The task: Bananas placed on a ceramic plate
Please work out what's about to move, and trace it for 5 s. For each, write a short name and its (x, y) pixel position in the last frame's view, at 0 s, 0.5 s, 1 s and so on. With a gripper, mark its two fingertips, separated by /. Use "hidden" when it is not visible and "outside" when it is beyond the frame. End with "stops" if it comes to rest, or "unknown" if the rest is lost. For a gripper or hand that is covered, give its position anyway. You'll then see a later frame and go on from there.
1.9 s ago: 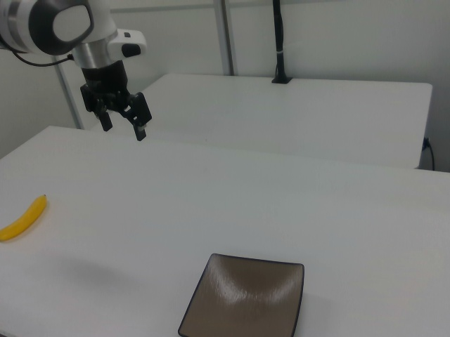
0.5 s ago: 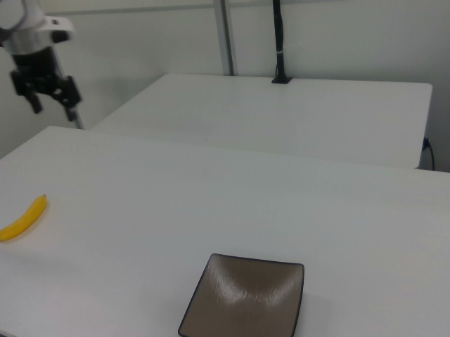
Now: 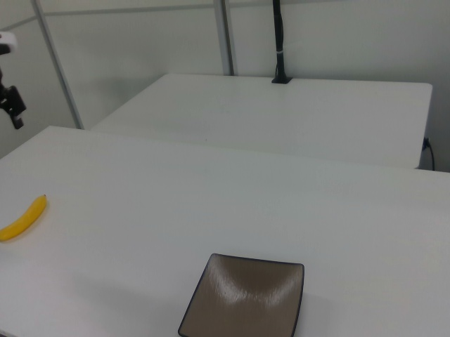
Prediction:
yellow banana: (23, 222) (23, 222) (23, 222) (23, 222) (23, 222) (23, 222) (23, 222) (23, 222) (22, 221) (29, 203) (39, 178)
gripper: (17, 125)/outside (7, 151)/outside (17, 173)/outside (24, 194)/outside (28, 208)/(3, 203) (33, 217)/(8, 213) (33, 219)/(12, 215) (32, 221)/(16, 219) (28, 222)/(19, 220) (29, 207)/(20, 205) (38, 172)/(28, 170)

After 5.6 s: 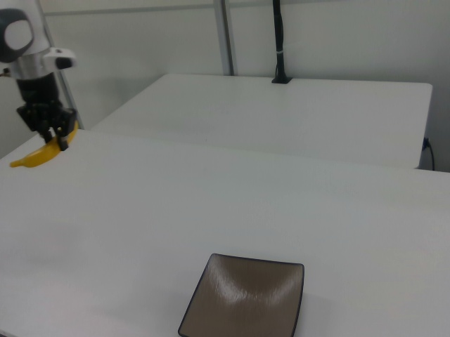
yellow banana: (51, 149) (98, 158) (144, 177) (185, 225) (211, 256) (227, 277) (243, 296) (256, 308) (247, 306) (244, 305) (243, 305)
gripper: (64, 148)/(52, 146) (112, 151)/(100, 149) (162, 174)/(150, 170) (203, 229)/(192, 222) (229, 270)/(219, 260) (244, 291)/(235, 278) (248, 304)/(240, 292) (257, 311)/(235, 276) (242, 257)/(215, 228) (193, 171)/(162, 149) (143, 136)/(112, 122)

